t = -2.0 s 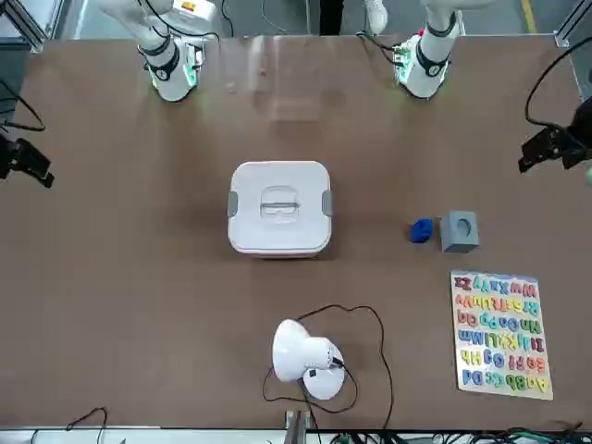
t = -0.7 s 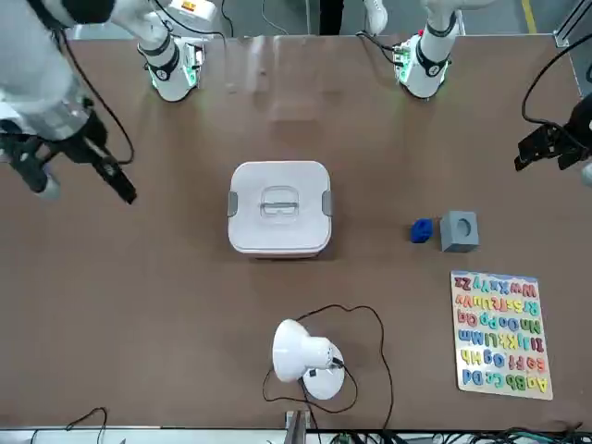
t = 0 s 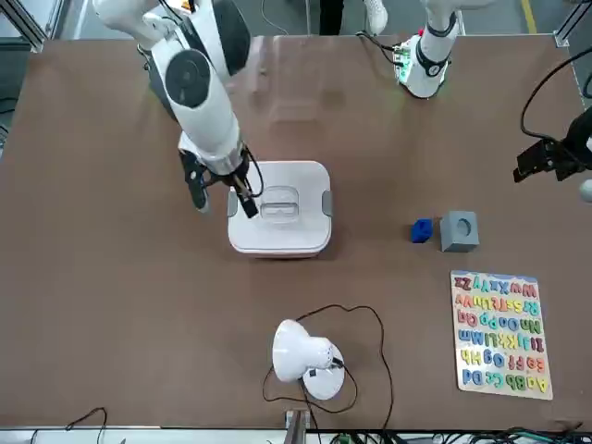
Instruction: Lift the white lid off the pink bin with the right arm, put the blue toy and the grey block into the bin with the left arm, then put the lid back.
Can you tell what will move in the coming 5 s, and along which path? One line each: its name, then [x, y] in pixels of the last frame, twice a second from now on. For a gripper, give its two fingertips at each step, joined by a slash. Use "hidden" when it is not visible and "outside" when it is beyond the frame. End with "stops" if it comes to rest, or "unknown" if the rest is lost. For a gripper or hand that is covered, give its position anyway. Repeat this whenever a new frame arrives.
white lid: [279, 207] [279, 207] [279, 207] [279, 207] [279, 207] [279, 207] [279, 207] [279, 207] [278, 209] [276, 212] [262, 215]
left gripper: [207, 209]/[233, 198] [243, 219]/[265, 207] [261, 223]/[278, 209] [260, 227]/[274, 212] [256, 231]/[269, 216] [257, 231]/[269, 216] [262, 226]/[272, 213] [265, 218]/[271, 209] [266, 215]/[269, 208] [264, 215]/[266, 209] [245, 215]/[245, 209]

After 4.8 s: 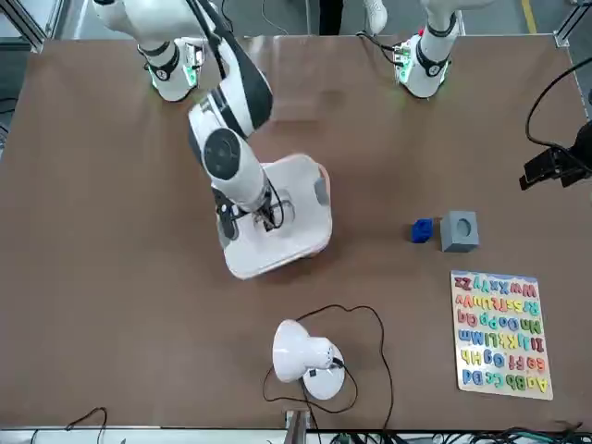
white lid: [275, 216] [243, 215] [192, 234] [167, 243] [159, 244] [155, 244] [155, 244] [153, 243] stops
blue toy: [421, 230] [421, 230] [421, 230] [421, 230] [421, 230] [421, 230] [422, 232] [421, 224] [372, 199] hidden [308, 216]
left gripper: [259, 217]/[259, 211] [225, 212]/[223, 206] [176, 233]/[173, 228] [154, 242]/[151, 237] [146, 243]/[143, 238] [142, 243]/[140, 239] [142, 243]/[139, 239] [140, 242]/[137, 237] stops
right gripper: outside [583, 216]/[583, 189] [513, 242]/[511, 216] [456, 242]/[453, 220] [430, 233]/[426, 216] [426, 234]/[420, 220] [426, 233]/[421, 223] [426, 228]/[420, 217] [379, 203]/[372, 192] [322, 197]/[314, 186] [308, 208]/[296, 191]

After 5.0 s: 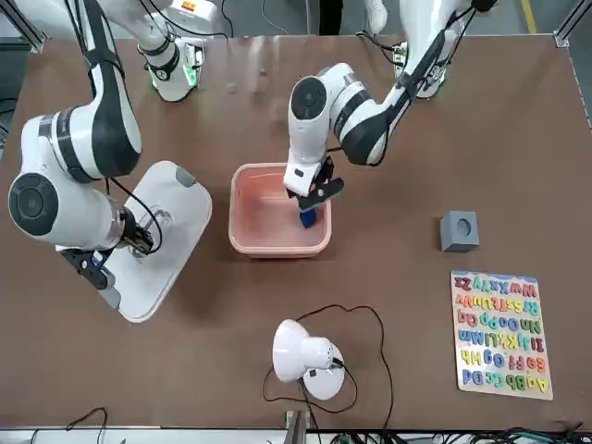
blue toy: [308, 216] [299, 221] [297, 222] stops
grey block: [459, 231] [459, 231] [459, 231] [459, 231] [459, 231] [459, 231] [457, 233] [431, 227] [379, 210] [337, 198] [309, 199]
right gripper: [308, 208]/[296, 191] [358, 228]/[345, 208] [413, 243]/[402, 222] [443, 246]/[438, 225] [454, 243]/[450, 222] [456, 240]/[451, 220] [457, 241]/[451, 223] [436, 234]/[427, 217] [388, 217]/[376, 200] [341, 205]/[330, 189] [311, 198]/[298, 182]

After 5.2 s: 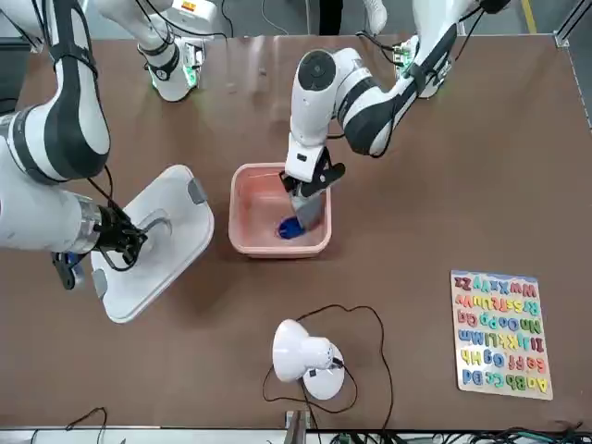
white lid: [151, 243] [174, 244] [222, 234] [265, 213] [266, 220] [278, 209] [279, 209] [280, 208] [280, 208] [280, 211] [279, 213]
blue toy: [292, 228] [277, 237] [274, 239] hidden hidden hidden hidden hidden hidden hidden hidden
grey block: [307, 207] [298, 213] [296, 214] hidden hidden hidden hidden hidden hidden hidden hidden
left gripper: [143, 236]/[141, 231] [167, 237]/[165, 232] [217, 229]/[215, 224] [261, 211]/[260, 206] [262, 219]/[262, 215] [273, 209]/[273, 204] [274, 209]/[274, 204] [275, 208]/[275, 203] [275, 208]/[275, 203] [275, 211]/[275, 206] [273, 216]/[274, 204]
right gripper: [309, 199]/[294, 182] [370, 233]/[351, 214] [443, 224]/[425, 202] [524, 194]/[511, 169] [553, 158]/[542, 139] [552, 166]/[542, 144] [542, 175]/[533, 152] [527, 174]/[519, 150] stops

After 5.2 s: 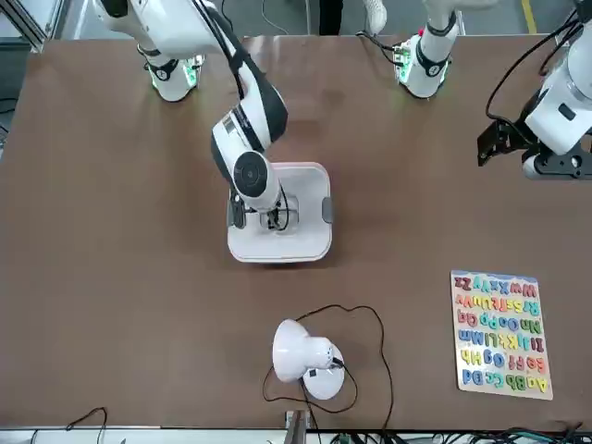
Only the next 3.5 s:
left gripper: [272, 219]/[273, 203] [253, 215]/[259, 196] [231, 224]/[248, 202] [152, 231]/[165, 205] [73, 238]/[81, 209] [26, 242]/[31, 211] outside outside

